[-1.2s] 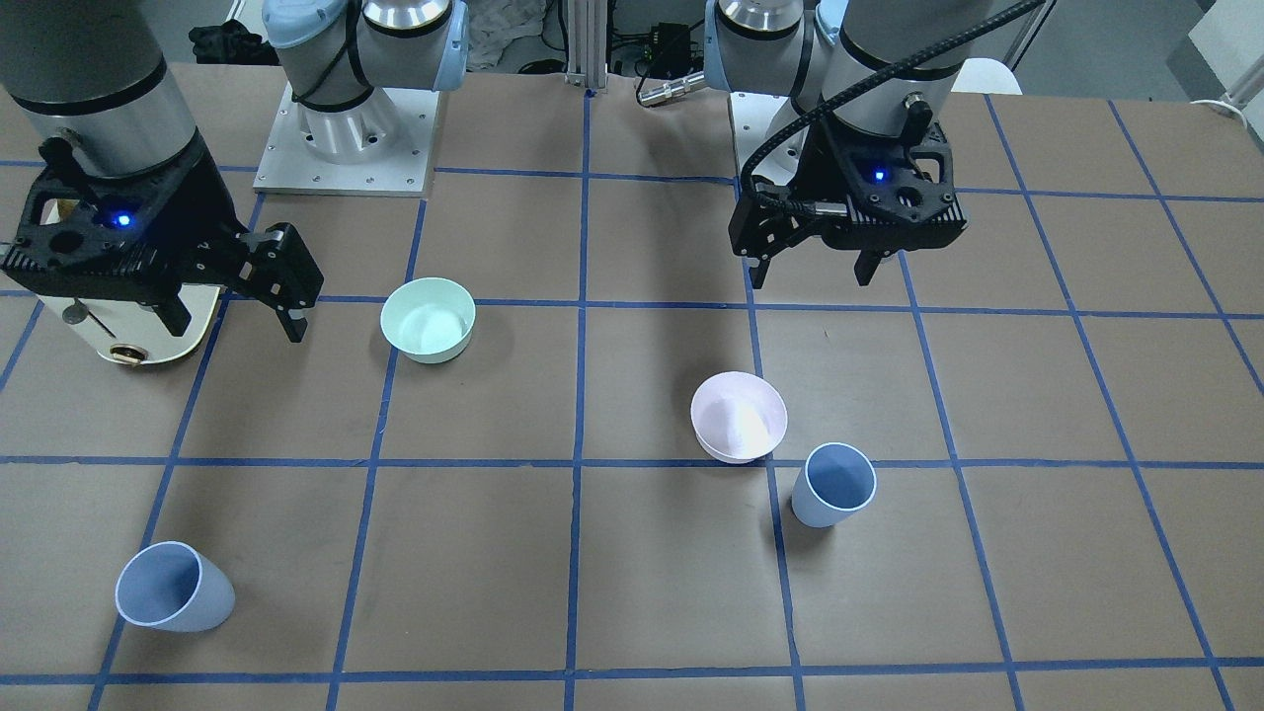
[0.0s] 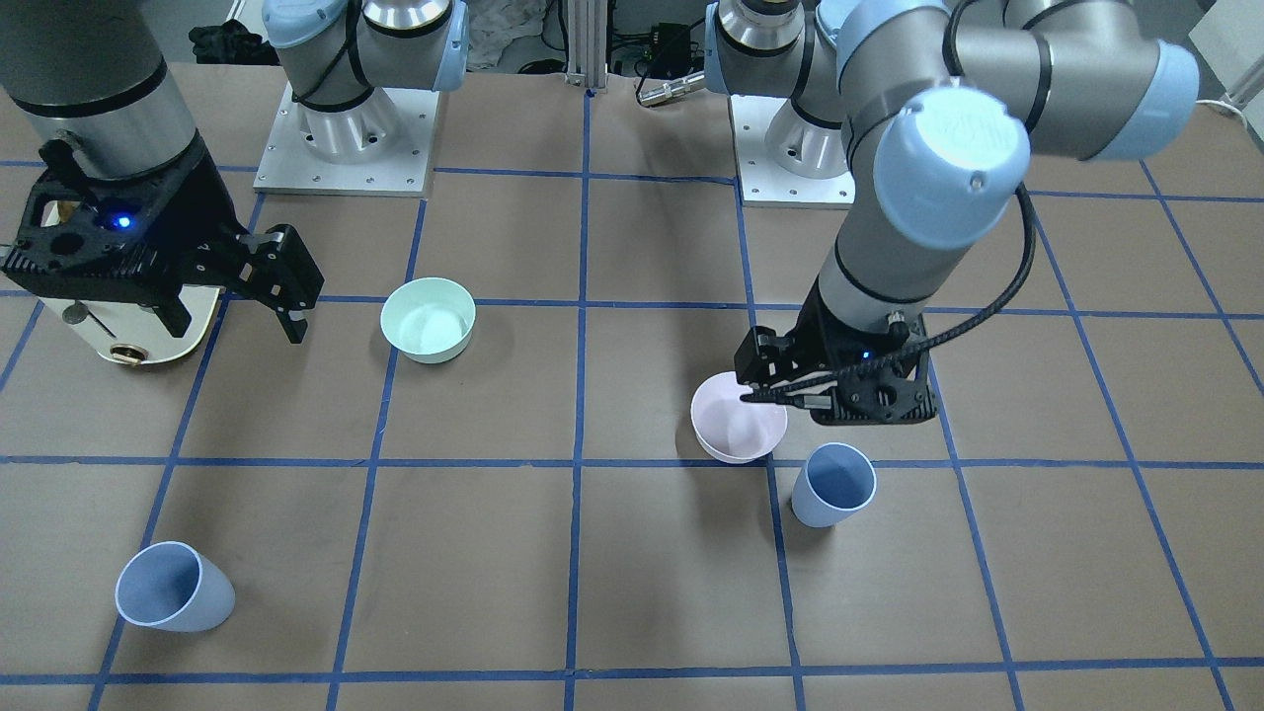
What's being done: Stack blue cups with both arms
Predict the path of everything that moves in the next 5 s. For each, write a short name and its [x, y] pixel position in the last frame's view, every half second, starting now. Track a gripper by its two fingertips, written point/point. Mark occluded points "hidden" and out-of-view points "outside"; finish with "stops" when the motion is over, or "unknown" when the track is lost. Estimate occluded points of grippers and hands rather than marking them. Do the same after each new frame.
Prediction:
blue cup: [833, 484] [833, 484] [833, 484] [823, 488] [776, 473] [679, 433] [582, 393] [577, 355] stops
blue cup: [174, 587] [174, 587] [174, 587] [174, 587] [174, 587] [174, 587] [174, 587] [187, 581] [218, 544] [252, 501] [386, 423]
robot's left gripper: [848, 387]/[761, 389] [823, 450]/[745, 451] [820, 468]/[752, 468] [798, 469]/[781, 469] [782, 466]/[778, 466] [651, 423]/[647, 422] [547, 365]/[543, 365] [547, 335]/[544, 334] [568, 326]/[521, 319] [669, 282]/[578, 275] [796, 265]/[701, 263]
robot's right gripper: [299, 336]/[192, 331] [293, 342]/[187, 336] [204, 385]/[99, 376] [147, 501]/[49, 493] [157, 563]/[61, 562] [171, 578]/[79, 579] [176, 577]/[104, 577] [158, 580]/[152, 581] [133, 573]/[129, 573] [196, 509]/[192, 509] [394, 389]/[390, 389]

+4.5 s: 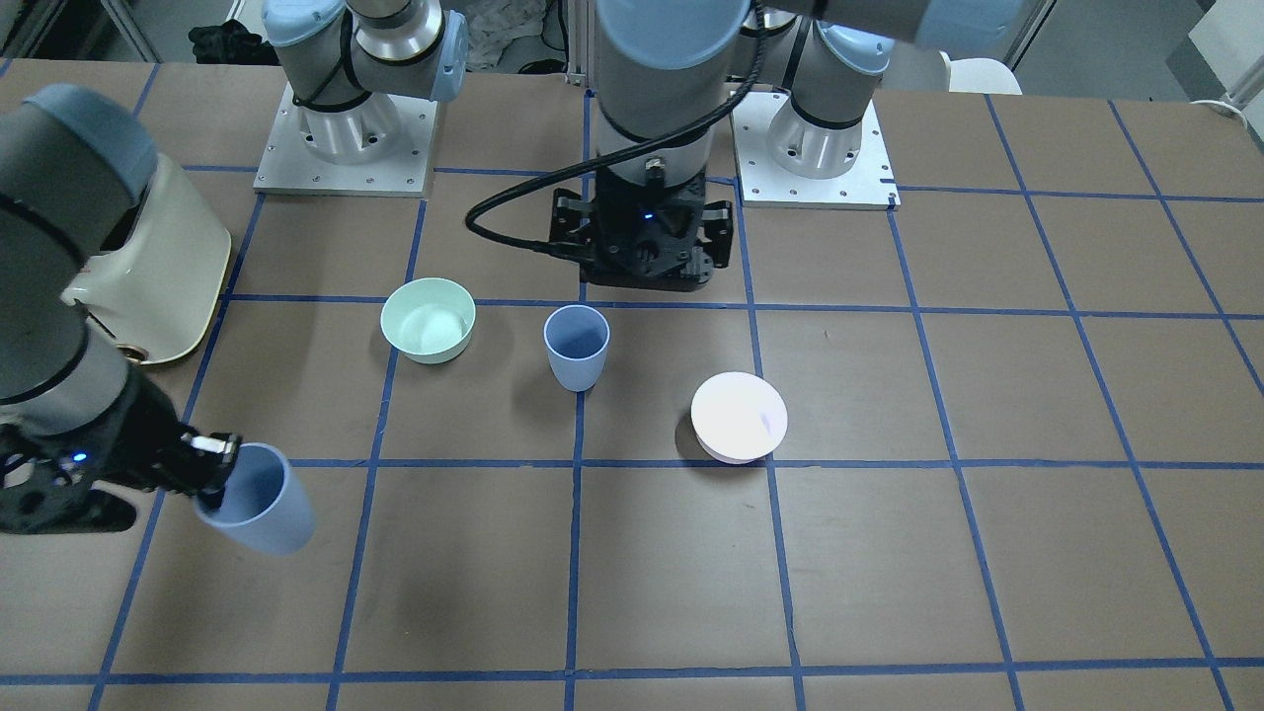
blue cup: [255, 498] [396, 417] [529, 341] [546, 331] [563, 321] [579, 312] [576, 320] stops
robot's left gripper: [680, 281]/[589, 275] [803, 264]/[708, 261] [855, 255]/[758, 256] stops
robot's right gripper: [213, 500]/[208, 500] [407, 381]/[403, 381] [537, 306]/[533, 306] [548, 294]/[545, 294] [547, 293]/[543, 293] [548, 302]/[543, 302] [558, 315]/[502, 318] [422, 345]/[327, 339] [294, 337]/[186, 325] [303, 307]/[193, 301] [305, 305]/[196, 297]

